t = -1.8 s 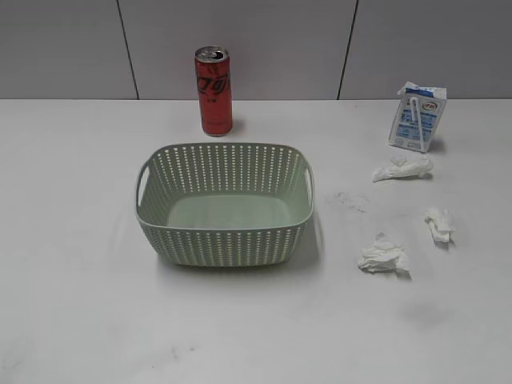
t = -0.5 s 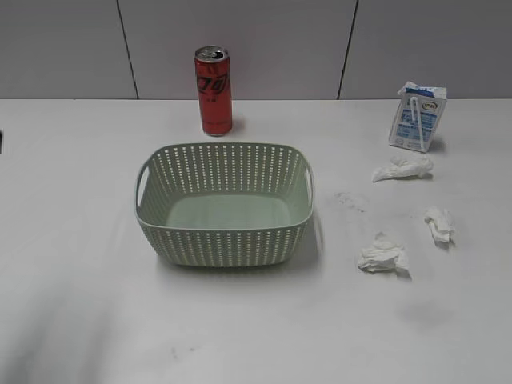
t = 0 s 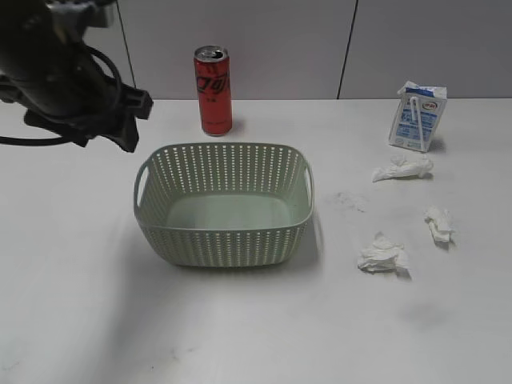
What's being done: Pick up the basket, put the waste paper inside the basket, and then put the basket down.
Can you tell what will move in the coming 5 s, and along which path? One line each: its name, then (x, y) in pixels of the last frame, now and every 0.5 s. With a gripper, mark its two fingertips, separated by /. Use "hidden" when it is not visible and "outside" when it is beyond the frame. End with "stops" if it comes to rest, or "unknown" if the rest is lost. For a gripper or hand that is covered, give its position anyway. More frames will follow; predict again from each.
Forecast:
green perforated plastic basket: (225, 205) (225, 204) (218, 193) (211, 182) (201, 199) (192, 220) (192, 220) (193, 217) stops
small crumpled white tissue: (439, 225) (439, 225) (439, 225) (439, 225) (439, 225) (439, 225) (436, 212) (428, 180) (303, 143) (228, 178) (230, 219)
robot's left gripper: (93, 136)/(132, 148) (131, 194)/(166, 202) (153, 210)/(159, 211) (134, 189)/(134, 189) (115, 227)/(115, 227) (115, 225)/(115, 225) (115, 225)/(115, 225) (117, 222)/(117, 222) stops
robot's right gripper: outside outside outside outside outside (449, 188)/(494, 194) (419, 229)/(458, 233) (435, 219)/(438, 219) (264, 87)/(267, 86) (190, 165)/(232, 148) (350, 82)/(392, 85)

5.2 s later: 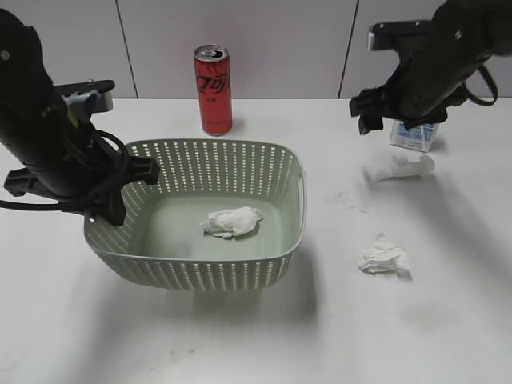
green perforated plastic basket: (195, 215) (192, 220) (191, 222) (191, 222) (189, 222) (189, 222) (187, 226) (186, 224) (188, 223) stops
small crumpled white tissue: (231, 222) (228, 227) (227, 230) (227, 230) (225, 230) (226, 231) (225, 232) (226, 230) (227, 229) (227, 229) (231, 223)
long twisted white tissue: (403, 168) (415, 170) (418, 171) (415, 173) (411, 171) (283, 108) (202, 235) (178, 263) (178, 262) (178, 262) (181, 259)
wide crumpled white tissue: (383, 255) (383, 255) (383, 255) (383, 255) (383, 255) (383, 255) (383, 255) (383, 255) (383, 255) (385, 256) (333, 253)
robot's left gripper: (119, 221)/(119, 221) (114, 226)/(114, 226) (114, 226)/(114, 226) (114, 225)/(114, 225) (112, 225)/(112, 225) (112, 225)/(112, 225) (109, 228)/(110, 228) (110, 226)/(110, 226) (110, 226)/(110, 226) stops
robot's right gripper: (361, 127)/(401, 126) (375, 162)/(414, 161) (407, 134)/(450, 132) (394, 179)/(432, 180) (416, 189)/(419, 189) (277, 109)/(279, 109) (198, 188)/(235, 175) (352, 220)/(398, 199) (361, 252)/(407, 252) (373, 269)/(384, 269) (336, 111)/(337, 111)

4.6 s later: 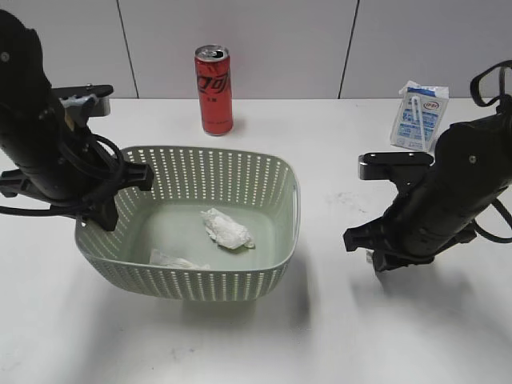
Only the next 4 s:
green perforated plastic basket: (188, 222) (191, 220) (194, 217) (205, 211) (218, 205) (231, 199) (235, 197) stops
small crumpled white tissue: (227, 229) (231, 223) (235, 217) (242, 212) (251, 207) (259, 203) stops
wide crumpled white tissue: (386, 256) (326, 253) (266, 250) (256, 243) (263, 234) (270, 226) stops
robot's left gripper: (111, 225)/(111, 225) (115, 223)/(115, 223) (118, 221)/(118, 221) (139, 206)/(139, 206) (167, 199)/(169, 199) (110, 165)/(157, 166) outside outside outside
robot's right gripper: (376, 267)/(382, 268) (321, 101)/(322, 101) (218, 168)/(265, 152) (373, 106)/(417, 102) outside outside outside stops

